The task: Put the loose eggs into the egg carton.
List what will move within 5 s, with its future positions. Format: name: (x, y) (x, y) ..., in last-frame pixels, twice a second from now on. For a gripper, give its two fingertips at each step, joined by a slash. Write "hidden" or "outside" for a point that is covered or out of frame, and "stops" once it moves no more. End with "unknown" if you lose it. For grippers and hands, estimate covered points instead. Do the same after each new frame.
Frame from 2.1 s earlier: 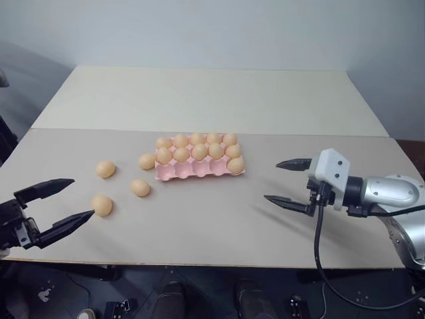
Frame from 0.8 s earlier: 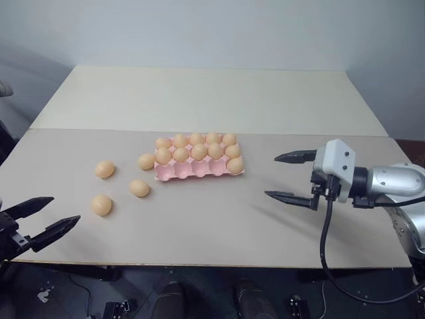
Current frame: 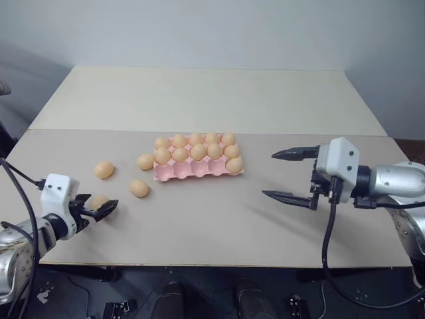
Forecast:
brown egg: (100, 205) (94, 204) (109, 173) (155, 163) (163, 170) stops
brown egg: (105, 169) (105, 169) (105, 169) hidden hidden hidden (105, 169) (105, 169) (104, 169) (109, 161) (141, 142)
left gripper: (93, 195)/(118, 201) (91, 198)/(110, 203) (109, 164)/(127, 177) (156, 152)/(168, 169) (146, 160)/(161, 180) (106, 173)/(127, 194) (73, 176)/(100, 197) (82, 157)/(108, 169) (97, 157)/(118, 167) (108, 153)/(124, 162) (145, 132)/(157, 148)
right gripper: (271, 156)/(262, 191) (274, 154)/(264, 188) (275, 154)/(265, 189) (276, 153)/(264, 187) (277, 153)/(266, 188) (276, 154)/(265, 188) (275, 155)/(265, 188) (275, 153)/(264, 187) (276, 152)/(263, 187) (277, 152)/(264, 186) (280, 154)/(266, 188)

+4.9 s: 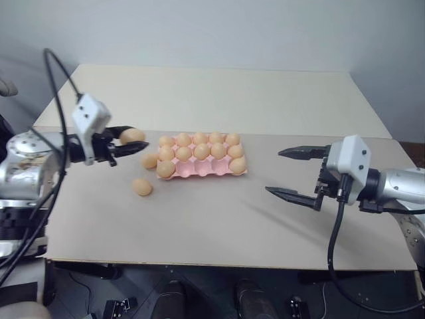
brown egg: (132, 138) (177, 158) (181, 167) stops
brown egg: (139, 188) (139, 188) (139, 188) (139, 188) (139, 188) (139, 188) (139, 188) (131, 183) (179, 160) (199, 164) (202, 166)
left gripper: (136, 128)/(149, 144) (179, 148)/(189, 163) (183, 145)/(193, 169) (122, 142)/(139, 167) (95, 177)/(118, 199) (124, 167)/(143, 189) (139, 172)/(157, 190) (137, 173)/(148, 186) (187, 151)/(193, 167) (206, 147)/(213, 170) (161, 143)/(174, 168)
right gripper: (278, 154)/(265, 187) (286, 155)/(271, 189) (286, 154)/(270, 187) (280, 154)/(267, 187) (278, 156)/(267, 189) (278, 155)/(266, 189) (279, 155)/(266, 189) (282, 154)/(268, 188) (283, 155)/(269, 189) stops

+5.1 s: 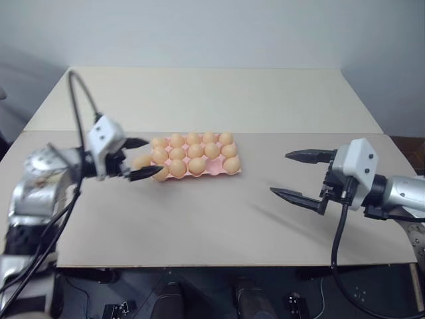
brown egg: (147, 161) (147, 161) (147, 161) (147, 161) (141, 159) (132, 157) (137, 153) (190, 146) (222, 155) (221, 165) (221, 165)
left gripper: (149, 142)/(164, 167) (96, 177)/(119, 200) (102, 163)/(127, 186) (123, 144)/(140, 163) (126, 144)/(141, 161) (125, 146)/(137, 161) (135, 145)/(145, 159) (188, 137)/(197, 154) (222, 144)/(228, 162) (210, 149)/(215, 172) (141, 163)/(150, 189)
right gripper: (285, 156)/(270, 188) (278, 154)/(266, 187) (279, 154)/(266, 187) (280, 156)/(267, 188) (282, 155)/(268, 188) (283, 154)/(269, 187) (285, 154)/(270, 187) (287, 157)/(272, 189) (297, 159)/(279, 191) (296, 159)/(277, 190) (286, 154)/(270, 186)

